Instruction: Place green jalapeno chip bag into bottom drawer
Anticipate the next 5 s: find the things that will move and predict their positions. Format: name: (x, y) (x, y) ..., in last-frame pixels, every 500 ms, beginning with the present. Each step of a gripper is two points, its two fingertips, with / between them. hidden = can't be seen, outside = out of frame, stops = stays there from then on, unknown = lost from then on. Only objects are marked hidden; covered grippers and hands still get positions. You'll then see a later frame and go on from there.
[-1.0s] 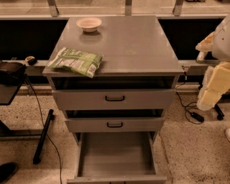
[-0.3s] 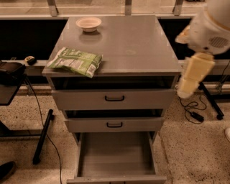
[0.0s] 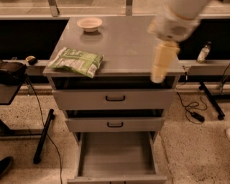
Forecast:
green jalapeno chip bag: (77, 62) (77, 62) (77, 62) (77, 62) (75, 61) (72, 57) (80, 53) (105, 60) (149, 86) (161, 104) (156, 108)
robot gripper: (157, 80)/(149, 31) (118, 73)/(110, 31) (93, 74)/(87, 35) (87, 77)/(85, 47) (85, 75)/(84, 58) (83, 67)/(82, 59) (95, 63)/(93, 56) (122, 72)/(119, 64) (163, 96)/(159, 89) (174, 109)/(171, 103) (170, 114)/(166, 108)

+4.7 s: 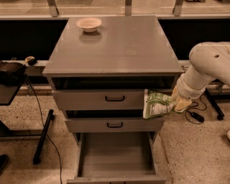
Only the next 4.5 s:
green jalapeno chip bag: (161, 104) (153, 110) (145, 119) (140, 125) (140, 127) (146, 132) (145, 140) (140, 149) (135, 158) (135, 158)
robot gripper: (175, 110)/(171, 103) (167, 116)/(163, 111) (158, 126)/(155, 120) (151, 132)/(149, 126) (152, 134)/(149, 128) (157, 141)/(154, 135) (155, 149)/(152, 142) (150, 158)/(147, 151) (145, 166)/(142, 159) (145, 166)/(142, 159)

